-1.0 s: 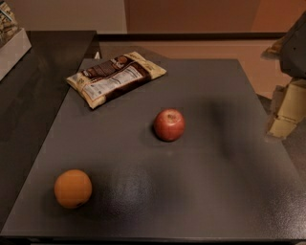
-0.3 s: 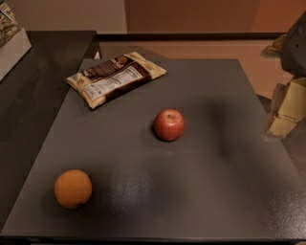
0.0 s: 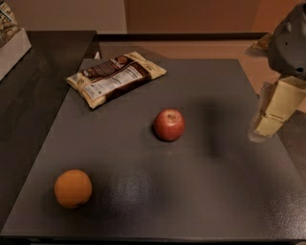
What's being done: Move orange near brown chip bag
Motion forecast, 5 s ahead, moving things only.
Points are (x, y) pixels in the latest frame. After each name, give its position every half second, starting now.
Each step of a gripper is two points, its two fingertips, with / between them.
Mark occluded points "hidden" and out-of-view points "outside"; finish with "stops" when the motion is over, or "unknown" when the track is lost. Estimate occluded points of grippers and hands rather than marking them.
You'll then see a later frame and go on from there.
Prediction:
orange: (73, 189) (73, 189) (73, 189) (73, 189) (73, 189) (73, 189) (73, 189) (73, 189) (73, 189) (74, 181) (78, 157)
robot gripper: (256, 139)/(248, 52) (215, 143)/(204, 57) (175, 153)/(158, 65) (144, 171)/(123, 83) (122, 193)/(99, 106) (109, 210)/(89, 124) (99, 219)/(83, 134) (91, 222)/(77, 139) (82, 223)/(70, 147) (77, 200)/(70, 163) (80, 175)/(75, 141)

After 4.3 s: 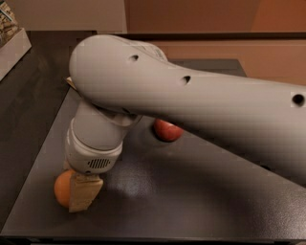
orange: (73, 189) (77, 165) (81, 141) (86, 117) (104, 100) (123, 93) (132, 88) (136, 86) (137, 88) (138, 90) (139, 90)
robot gripper: (76, 208)/(68, 171) (79, 184)/(73, 148) (82, 159)/(78, 126) (86, 134)/(84, 103) (102, 115)/(103, 88) (120, 107)/(123, 81) (129, 100)/(133, 77) (132, 97)/(137, 75) (133, 99)/(138, 77) (134, 102)/(139, 79) (135, 102)/(140, 80)

